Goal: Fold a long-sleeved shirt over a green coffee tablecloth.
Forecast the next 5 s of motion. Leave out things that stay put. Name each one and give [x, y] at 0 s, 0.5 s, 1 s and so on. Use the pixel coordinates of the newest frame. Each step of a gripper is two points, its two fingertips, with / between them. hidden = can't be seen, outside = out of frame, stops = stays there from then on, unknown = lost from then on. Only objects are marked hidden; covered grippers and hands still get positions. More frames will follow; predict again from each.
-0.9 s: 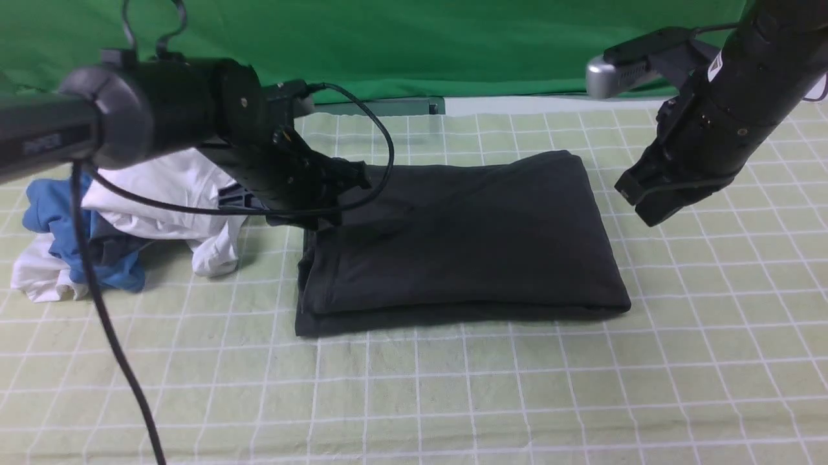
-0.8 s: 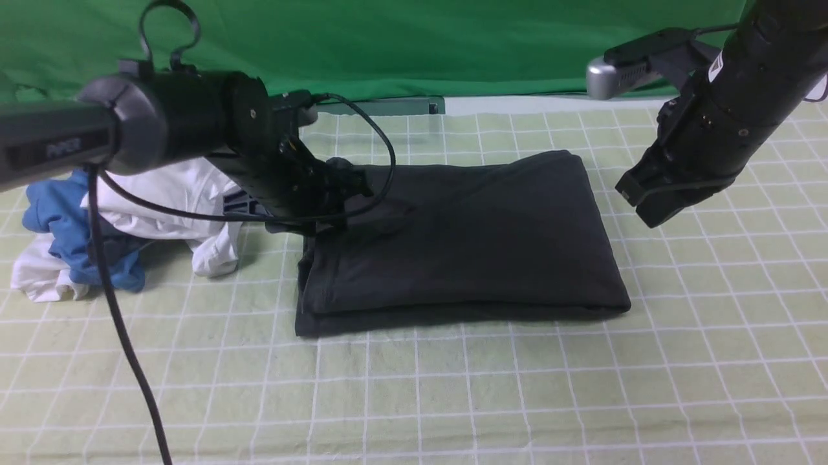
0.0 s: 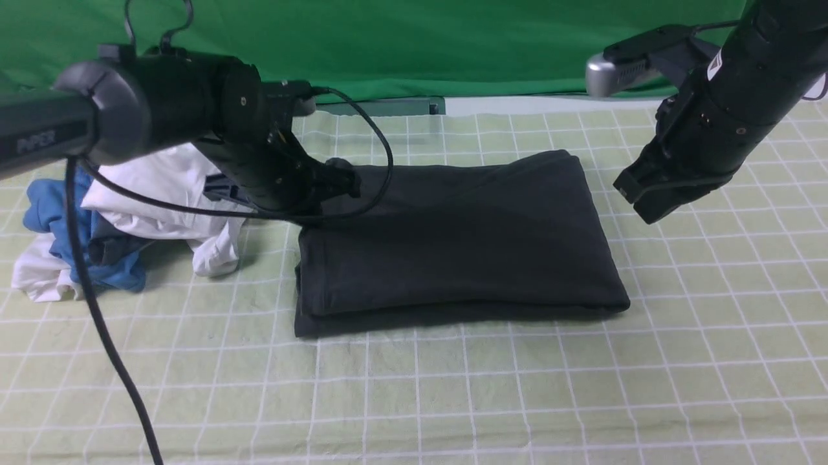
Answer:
robot's left gripper: [309, 219]/[312, 219] [299, 206]/[307, 206] [290, 200]/[302, 201] [283, 282]/[284, 282] [175, 311]/[176, 311] [150, 309]/[152, 309] [145, 305]/[147, 306] [142, 303]/[143, 304] [22, 348]/[24, 348] [46, 395]/[48, 395] [46, 395]/[48, 395]
robot's right gripper: [641, 212]/[642, 211] [638, 208]/[640, 206] [633, 201]/[636, 199] [695, 118]/[695, 118] outside outside outside outside outside outside outside

